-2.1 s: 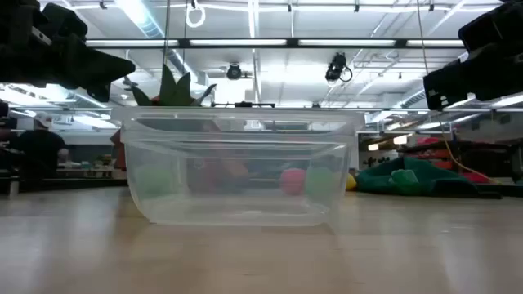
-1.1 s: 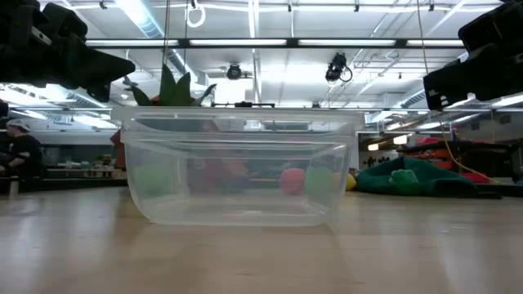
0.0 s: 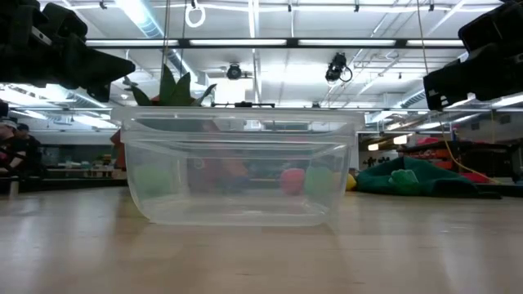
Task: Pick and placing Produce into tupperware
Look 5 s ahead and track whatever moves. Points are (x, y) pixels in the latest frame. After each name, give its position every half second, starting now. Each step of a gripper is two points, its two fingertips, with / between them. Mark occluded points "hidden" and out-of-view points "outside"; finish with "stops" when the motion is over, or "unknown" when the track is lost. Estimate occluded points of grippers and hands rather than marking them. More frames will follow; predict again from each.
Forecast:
robot's left gripper: (135, 70)/(133, 68) (134, 70)/(133, 68) (134, 70)/(133, 68) (134, 70)/(133, 68) (134, 70)/(133, 68) (135, 70)/(133, 68) (134, 70)/(133, 68) (134, 70)/(133, 68) (134, 70)/(133, 68) (134, 24)/(133, 22) (130, 19)/(129, 18)
robot's right gripper: (426, 80)/(426, 80) (426, 80)/(426, 80) (426, 80)/(426, 80) (426, 80)/(426, 80) (426, 80)/(426, 80) (426, 80)/(426, 80) (426, 80)/(426, 80) (426, 80)/(426, 80) (411, 85)/(411, 85) (395, 67)/(395, 67) (395, 70)/(395, 70)

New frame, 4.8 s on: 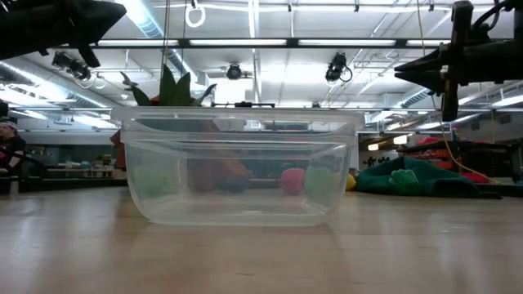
robot's left gripper: (128, 12)/(128, 11) (130, 29)/(130, 28) (125, 14)/(125, 12) (134, 17)/(134, 16) outside outside outside outside stops
robot's right gripper: (394, 71)/(394, 71) (396, 65)/(396, 65) (400, 49)/(400, 49) (375, 25)/(375, 25) (338, 46)/(338, 46) (328, 69)/(328, 69) (314, 82)/(316, 84) (316, 120)/(323, 124) (324, 149)/(339, 151) (326, 163)/(341, 164) (331, 179)/(346, 178)

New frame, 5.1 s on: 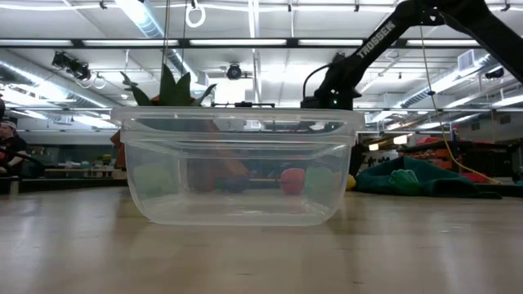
yellow lemon: (344, 182) (344, 182) (343, 182) (338, 167) (331, 144) (320, 97) (313, 67) (329, 31) (352, 10) (314, 60) (278, 108)
robot's left gripper: outside outside outside outside outside outside outside outside outside (174, 6)/(174, 3) (131, 21)/(131, 20)
robot's right gripper: (332, 182)/(347, 181) (335, 184)/(346, 182) (337, 183)/(344, 182) (336, 177)/(343, 176) (326, 141)/(333, 142) (311, 95)/(317, 101) (305, 64)/(310, 75) (319, 29)/(323, 46) (341, 7)/(341, 28) (308, 22)/(311, 47) (264, 112)/(274, 124)

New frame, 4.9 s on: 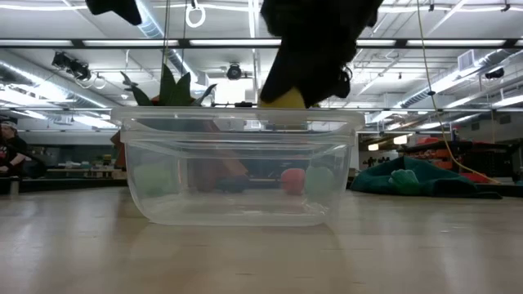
yellow lemon: (282, 105) (264, 121) (262, 143) (272, 171) (273, 178) (270, 180) (267, 182) (273, 182) stops
robot's left gripper: (137, 23)/(136, 22) (126, 18)/(126, 16) (124, 20)/(124, 18) (119, 21)/(119, 19) (117, 19)/(117, 18) (117, 19)/(117, 18) (117, 19)/(117, 18) (117, 19)/(116, 18) (120, 19)/(119, 18) (132, 34)/(131, 33) (134, 88)/(133, 87)
robot's right gripper: (267, 105)/(277, 117) (250, 119)/(259, 131) (243, 138)/(251, 147) (260, 176)/(265, 178) (261, 181)/(266, 182) (262, 184)/(268, 186) (262, 172)/(269, 176) (251, 66)/(258, 85) (349, 11)/(354, 24) (417, 8)/(422, 18) (493, 64)/(489, 70)

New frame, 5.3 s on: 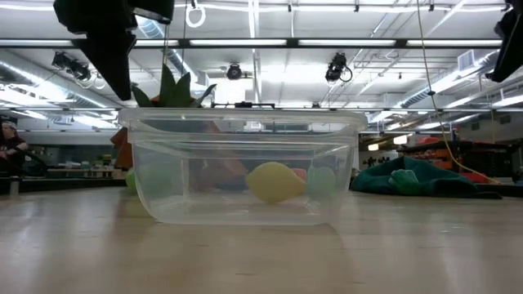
robot's left gripper: (129, 99)/(129, 99) (93, 132)/(92, 133) (82, 142)/(82, 143) (106, 142)/(106, 144) (133, 133)/(130, 139) (132, 143)/(126, 151) (130, 144)/(125, 150) (145, 144)/(137, 158) (142, 155)/(125, 179) (152, 167)/(133, 186) (158, 164)/(138, 183)
robot's right gripper: (504, 73)/(497, 81) (485, 67)/(485, 77) (483, 65)/(485, 77) (478, 64)/(482, 76) (476, 63)/(480, 75) (475, 63)/(479, 75) (471, 62)/(475, 74) stops

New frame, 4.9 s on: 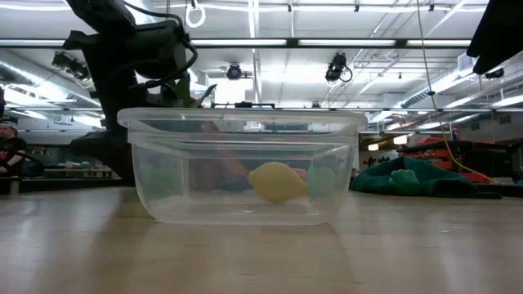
green lime half: (145, 180) (147, 180) (147, 180) (146, 180) (140, 180) (133, 181) (126, 181) (90, 185) (80, 186) stops
robot's left gripper: (155, 167)/(135, 185) (166, 158)/(148, 176) (170, 160)/(147, 178) (168, 164)/(145, 180) (169, 169)/(149, 189) (158, 174)/(140, 192) (156, 176)/(140, 190) (174, 166)/(166, 175) (196, 146)/(192, 151) (190, 147)/(186, 152) (175, 150)/(172, 155)

